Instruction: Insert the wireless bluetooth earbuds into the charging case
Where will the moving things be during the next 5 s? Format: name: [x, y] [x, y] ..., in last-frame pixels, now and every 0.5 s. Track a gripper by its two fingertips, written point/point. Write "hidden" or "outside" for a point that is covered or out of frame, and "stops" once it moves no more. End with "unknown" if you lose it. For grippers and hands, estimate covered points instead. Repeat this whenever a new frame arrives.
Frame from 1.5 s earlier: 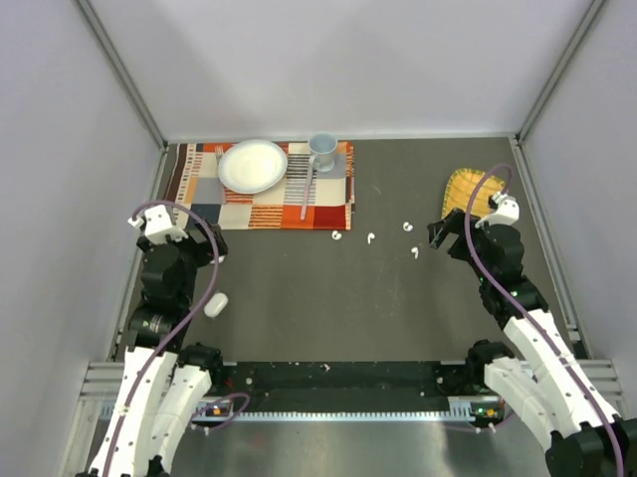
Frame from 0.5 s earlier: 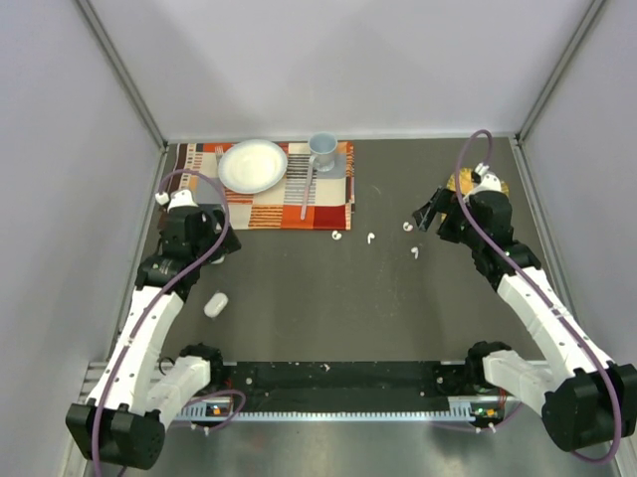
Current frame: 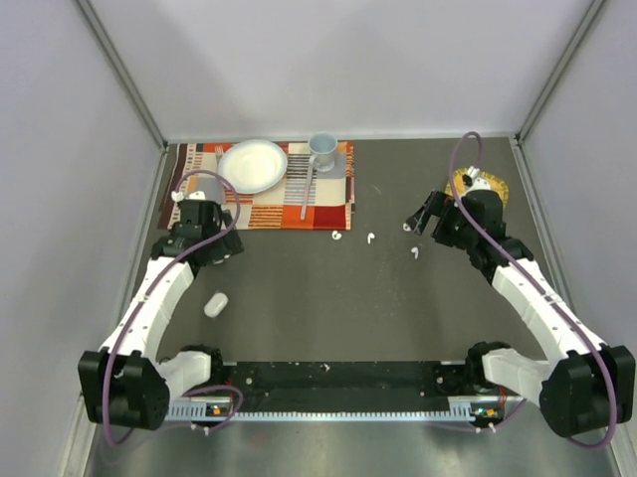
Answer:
white earbud charging case: [214, 255] [214, 255] [214, 255] [214, 255] [214, 255] [215, 255] [228, 254] [282, 267] [315, 283] [327, 290] [325, 286]
robot's left gripper: [201, 258]/[234, 247] [193, 261]/[228, 253] [197, 254]/[231, 251] [199, 250]/[232, 249] [196, 255]/[227, 251] [203, 257]/[230, 254] [221, 258]/[239, 255] [274, 269]/[291, 273] [307, 285]/[324, 291] [309, 283]/[330, 293] [268, 244]/[301, 255]
robot's right gripper: [408, 221]/[437, 231] [403, 215]/[431, 225] [400, 214]/[428, 225] [400, 215]/[428, 226] [396, 222]/[422, 234] [394, 224]/[420, 235] [394, 225]/[420, 235] [394, 227]/[420, 239] [395, 231]/[420, 244] [395, 233]/[420, 248] [361, 266]/[388, 275]

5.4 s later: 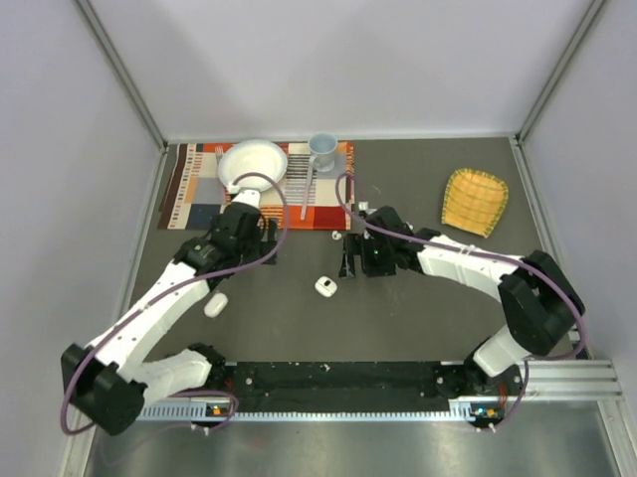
white earbud charging case: [325, 286] [325, 286] [326, 286] [326, 286] [326, 286] [327, 286] [328, 286] [329, 258] [329, 231] [325, 223] [322, 212]
robot's left gripper: [233, 247]/[269, 249] [205, 256]/[242, 250] [198, 253]/[237, 247] [201, 253]/[239, 247] [202, 252]/[240, 247] [201, 252]/[239, 247] [201, 252]/[239, 246] [210, 248]/[247, 243] [271, 233]/[300, 241] [298, 225]/[322, 239] [307, 218]/[329, 231]
robot's right gripper: [341, 276]/[366, 274] [318, 278]/[340, 265] [317, 288]/[335, 272] [315, 286]/[332, 273] [314, 285]/[331, 277] [315, 286]/[333, 277] [320, 285]/[333, 279] [328, 263]/[340, 262] [322, 220]/[333, 225] [321, 217]/[329, 226] [321, 201]/[326, 212]

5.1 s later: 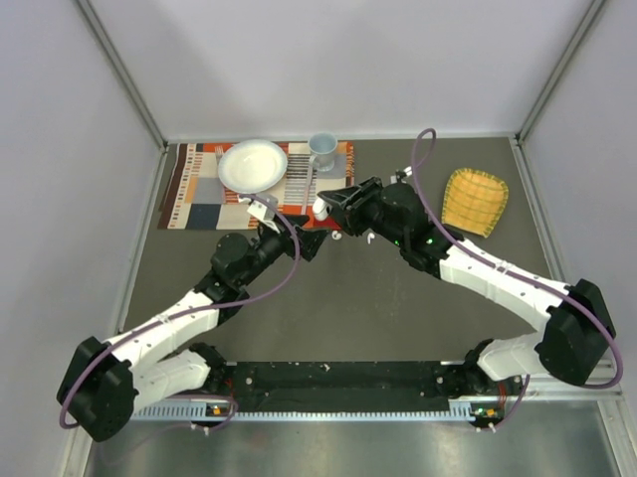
white earbud charging case: [321, 209] [321, 207] [322, 207] [323, 207] [324, 207] [324, 208] [318, 210] [323, 215] [328, 220] stops
robot's left gripper: [309, 216]/[329, 227] [309, 208]/[328, 217] [313, 207]/[331, 216] [314, 201]/[333, 210] [325, 204]/[332, 207] [328, 207]/[334, 210] [322, 210]/[326, 216] [329, 217]/[332, 223] stops
robot's right gripper: [322, 197]/[326, 208] [322, 196]/[325, 207] [322, 197]/[326, 208] [323, 198]/[326, 209] [323, 199]/[327, 209] [326, 192]/[337, 211] [333, 204]/[338, 223] [331, 207]/[333, 226] stops

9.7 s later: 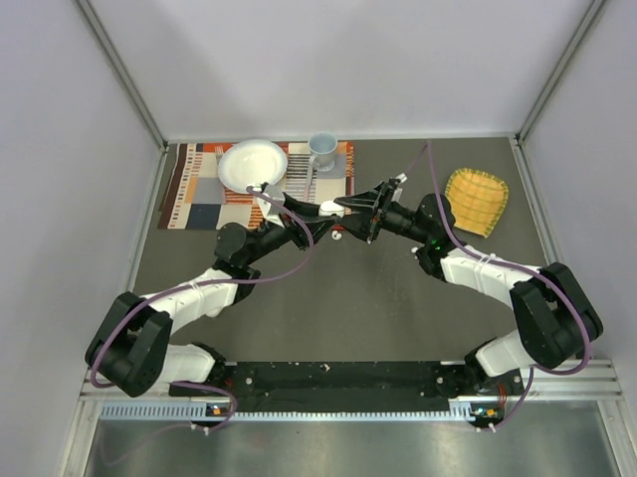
white earbud charging case: [331, 209] [331, 209] [331, 209] [329, 212] [325, 218] [321, 224] [318, 239] [323, 257] [324, 270] stops
robot's left gripper: [335, 208]/[339, 216] [335, 208]/[339, 215] [335, 207]/[340, 215] [336, 208]/[340, 215] [334, 207]/[338, 213] [327, 220]/[331, 226] [320, 235]/[323, 242] [330, 264]/[333, 273] stops
robot's right gripper: [335, 203]/[331, 216] [334, 203]/[331, 216] [334, 204]/[331, 217] [334, 204]/[331, 217] [331, 202]/[330, 217] [334, 203]/[338, 225] [357, 222]/[375, 227] [364, 250]/[382, 242] [351, 281]/[368, 269] [335, 271]/[351, 270] [329, 261]/[334, 274]

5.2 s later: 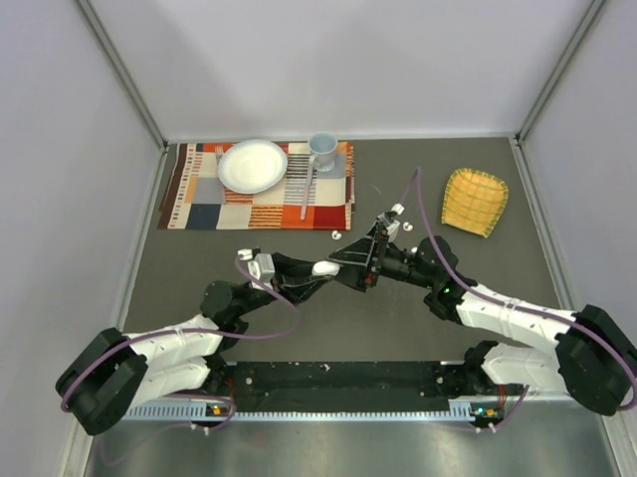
robot's left gripper: [330, 265]/[333, 274] [330, 263]/[333, 272] [334, 266]/[337, 275] [334, 264]/[337, 273] [333, 265]/[336, 274] [334, 266]/[337, 274] [333, 266]/[335, 274] [333, 267]/[336, 276] [337, 277]/[338, 287] [333, 273]/[335, 283] [323, 264]/[326, 275]
robot's right gripper: [327, 257]/[327, 273] [326, 262]/[325, 271] [330, 266]/[331, 274] [334, 262]/[340, 273] [350, 256]/[371, 249] [343, 273]/[365, 261] [338, 270]/[360, 259] [338, 269]/[360, 261] [336, 258]/[359, 252] [355, 236]/[381, 232] [401, 229]/[430, 237]

